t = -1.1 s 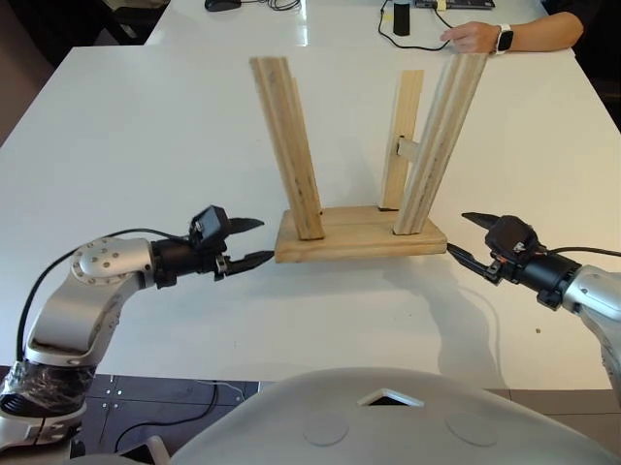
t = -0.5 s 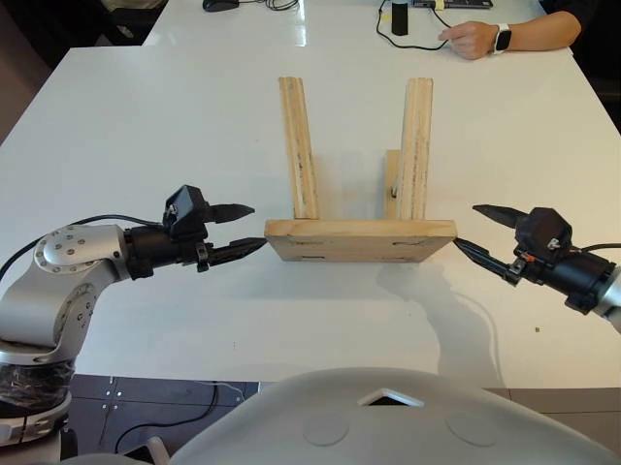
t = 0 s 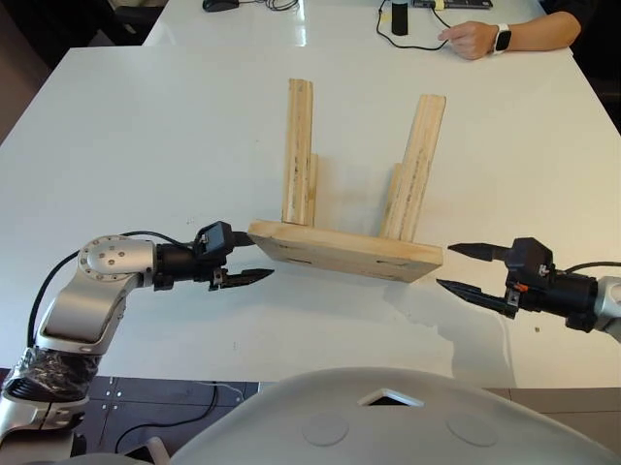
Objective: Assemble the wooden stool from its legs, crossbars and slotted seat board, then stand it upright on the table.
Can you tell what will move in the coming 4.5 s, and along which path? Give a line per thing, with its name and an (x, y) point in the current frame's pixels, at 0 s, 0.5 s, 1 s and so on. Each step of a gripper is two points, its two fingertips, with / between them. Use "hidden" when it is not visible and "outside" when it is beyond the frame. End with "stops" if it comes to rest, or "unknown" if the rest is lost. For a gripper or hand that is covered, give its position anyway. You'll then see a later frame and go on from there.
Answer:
wooden stool: (352, 198) (353, 198) (354, 201) (363, 207) (384, 148) (390, 75) (377, 68) (366, 75) stops
left gripper: (264, 239)/(275, 270) (269, 236)/(279, 265) (279, 246)/(288, 270) (274, 254)/(278, 278) (252, 207)/(259, 227) (271, 119)/(278, 112) (275, 86)/(283, 71) (270, 94)/(282, 81) (261, 139)/(280, 136) (253, 175)/(278, 180)
right gripper: (447, 247)/(436, 280) (427, 266)/(418, 295) (414, 265)/(403, 287) (429, 279)/(421, 302) (486, 241)/(474, 259) (503, 124)/(506, 114) (485, 99)/(489, 82) (471, 116)/(467, 102) (473, 158)/(456, 151) (475, 191)/(447, 191)

